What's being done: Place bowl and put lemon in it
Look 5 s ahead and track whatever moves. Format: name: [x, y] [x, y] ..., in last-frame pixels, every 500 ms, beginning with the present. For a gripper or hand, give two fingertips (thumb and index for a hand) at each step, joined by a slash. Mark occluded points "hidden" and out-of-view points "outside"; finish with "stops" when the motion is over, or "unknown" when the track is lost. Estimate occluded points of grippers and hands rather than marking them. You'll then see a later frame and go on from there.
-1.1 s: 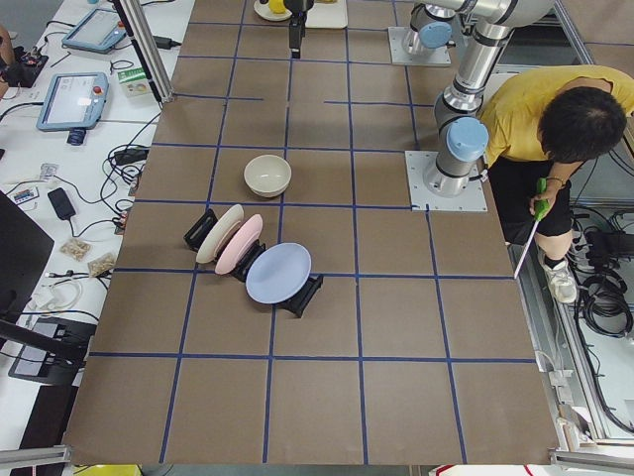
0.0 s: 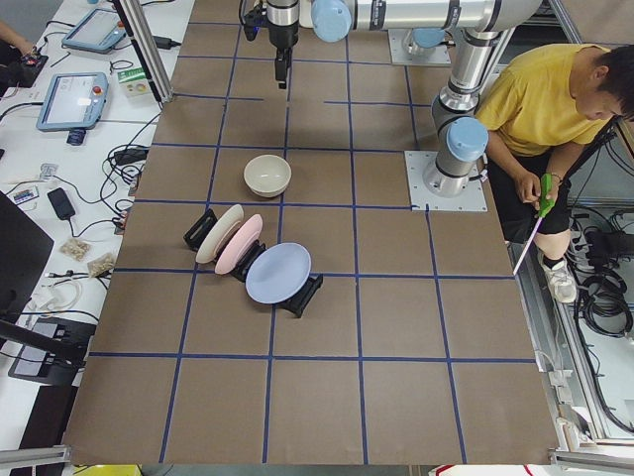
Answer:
cream bowl: [267, 176] [267, 176] [267, 176] [267, 176] [268, 174] [269, 172] [271, 160] [275, 127] [279, 95] [281, 90] [282, 90]
green-handled stick: [537, 220] [540, 232] [539, 236] [537, 236] [535, 234] [534, 229] [540, 214] [564, 178] [587, 142] hidden hidden
right gripper: [282, 89]/[282, 82] [274, 146]/[274, 138] [268, 176]/[268, 168] [265, 192]/[265, 182] [263, 198]/[264, 190] [265, 194]/[265, 189] [268, 181]/[268, 177] [274, 146]/[274, 143] [281, 112]/[281, 109] [281, 105]/[281, 101] [270, 104]/[271, 98]
hand on the left: [539, 193]/[536, 206] [543, 190]/[541, 203] [545, 188]/[543, 201] [546, 186]/[543, 200] [545, 186]/[542, 200] [544, 188]/[541, 201] [545, 185]/[540, 201] [551, 162]/[552, 175] [557, 140]/[565, 149] outside outside
hand on the right: [542, 198]/[540, 211] [541, 202]/[539, 215] [540, 203]/[538, 216] [539, 202]/[537, 215] [538, 202]/[537, 216] [538, 203]/[537, 217] [542, 196]/[541, 211] [549, 164]/[555, 177] [557, 132]/[569, 143] outside outside

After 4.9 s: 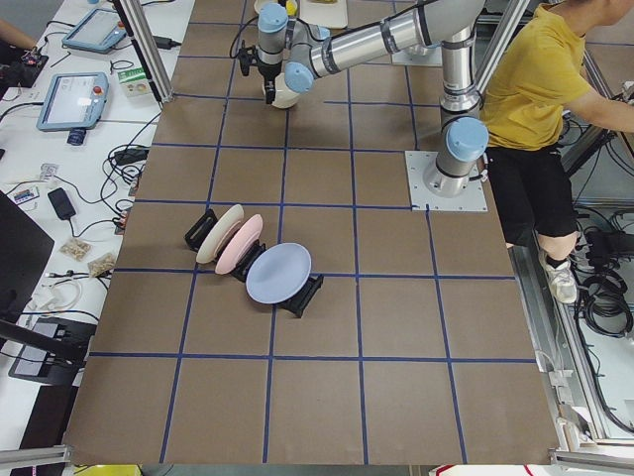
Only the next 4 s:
yellow lemon: [286, 7] hidden [273, 76] [277, 80] [284, 87] stops
green-handled stick: hidden hidden [608, 140] [601, 137] [597, 138] [596, 140] [596, 139] [595, 138] [602, 136]
right gripper: [269, 104]/[270, 98] [276, 101]/[276, 94] [286, 89]/[286, 83] [295, 77]/[295, 71] [301, 69]/[301, 64] [302, 65]/[302, 60] [301, 62]/[301, 57] [298, 61]/[298, 57] [289, 55]/[289, 50]
left gripper: [285, 12]/[285, 4] outside [272, 82]/[272, 72] [276, 86]/[276, 76] [283, 94]/[283, 83] [285, 94]/[284, 83] [282, 89]/[281, 79] [277, 52]/[277, 45] outside
hand on the left: outside outside [590, 145]/[597, 151] [578, 142]/[584, 148] [567, 142]/[574, 148] [565, 142]/[572, 148] [566, 141]/[573, 147] [563, 139]/[570, 145] [577, 135]/[585, 142]

